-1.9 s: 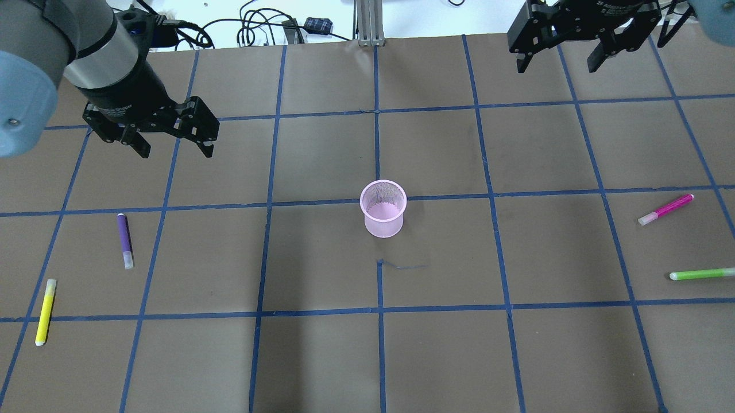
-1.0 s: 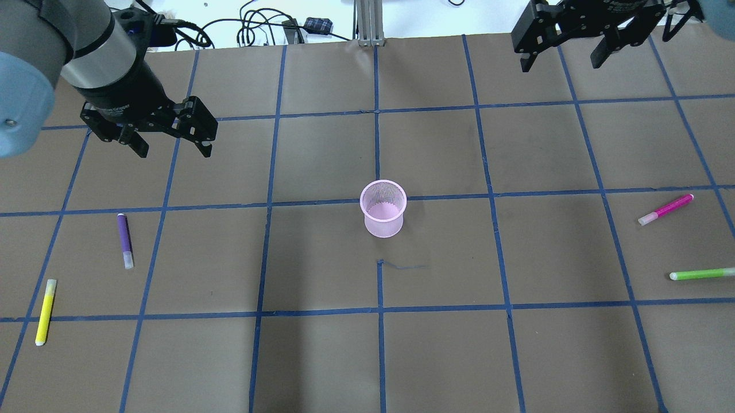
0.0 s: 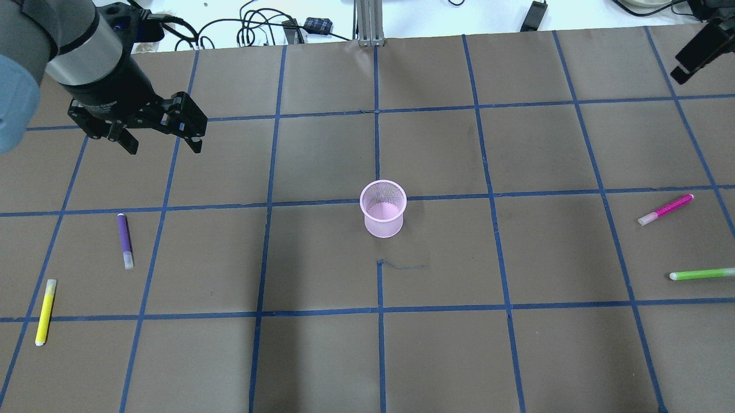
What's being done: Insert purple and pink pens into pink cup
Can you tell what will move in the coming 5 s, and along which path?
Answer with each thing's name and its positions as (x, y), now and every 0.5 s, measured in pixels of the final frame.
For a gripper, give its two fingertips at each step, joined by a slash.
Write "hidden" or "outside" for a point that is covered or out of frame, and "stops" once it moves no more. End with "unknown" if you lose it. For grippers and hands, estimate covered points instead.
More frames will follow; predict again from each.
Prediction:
purple pen: (125, 241) (125, 241) (125, 241) (125, 241) (125, 241) (125, 241) (125, 241) (125, 241) (125, 239) (121, 224) (113, 201)
pink pen: (666, 209) (666, 209) (666, 209) (666, 209) (666, 209) (666, 209) (666, 209) (664, 204) (665, 200) (654, 184) (631, 158)
robot's left gripper: (140, 150)/(198, 149) (93, 152)/(151, 143) (43, 174)/(95, 157) (70, 196)/(113, 179) (84, 212)/(122, 195) (94, 221)/(130, 204) (101, 227)/(134, 211) (110, 227)/(132, 216) (119, 223)/(125, 220) (110, 193)/(117, 190) (97, 162)/(105, 159)
robot's right gripper: (679, 78)/(731, 52) outside outside (730, 198)/(713, 159) (712, 203)/(688, 167) (695, 207)/(672, 175) (688, 208)/(669, 182) (685, 198)/(678, 189) (688, 194)/(684, 188) (713, 166)/(708, 159) (684, 139)/(680, 131)

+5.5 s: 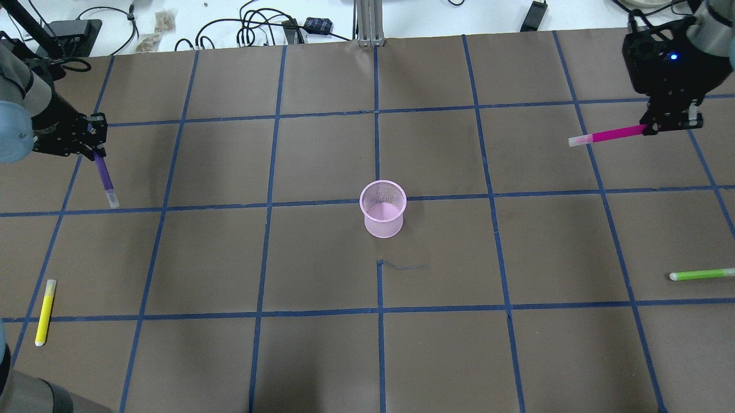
purple pen: (106, 179) (107, 176) (109, 173) (112, 171) (125, 161) (171, 143) (220, 134) (282, 145) (340, 157) (363, 179) (373, 189)
pink pen: (610, 134) (508, 154) (416, 172) hidden hidden hidden (389, 206) stops
robot's left gripper: (96, 155)/(104, 152) (98, 153)/(106, 150) (100, 152)/(108, 149) (101, 151)/(109, 149) (111, 137)/(119, 135) (129, 120)/(137, 117) (210, 101)/(218, 98) (276, 109)/(284, 105) (323, 129)/(330, 125) (343, 150)/(350, 146) (356, 162)/(364, 158)
robot's right gripper: (606, 133)/(604, 125) (495, 156)/(496, 148) (445, 179)/(447, 171) (426, 195)/(427, 187) (417, 200)/(418, 188) (421, 187)/(428, 154) (458, 142)/(478, 106) (484, 112)/(517, 83) (480, 98)/(534, 83) (491, 100)/(552, 91) (492, 101)/(554, 96)

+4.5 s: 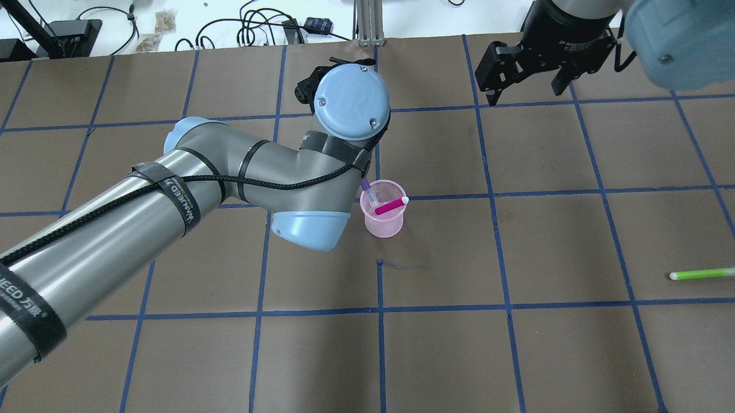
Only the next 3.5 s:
purple pen: (363, 179) (373, 189) hidden hidden (377, 201) stops
robot's left gripper: (343, 150)/(350, 146) (356, 162)/(364, 158) (362, 170)/(370, 167) (354, 172)/(383, 158) (320, 148)/(363, 133) (255, 138)/(301, 125) (187, 138)/(240, 129) (145, 148)/(203, 144)

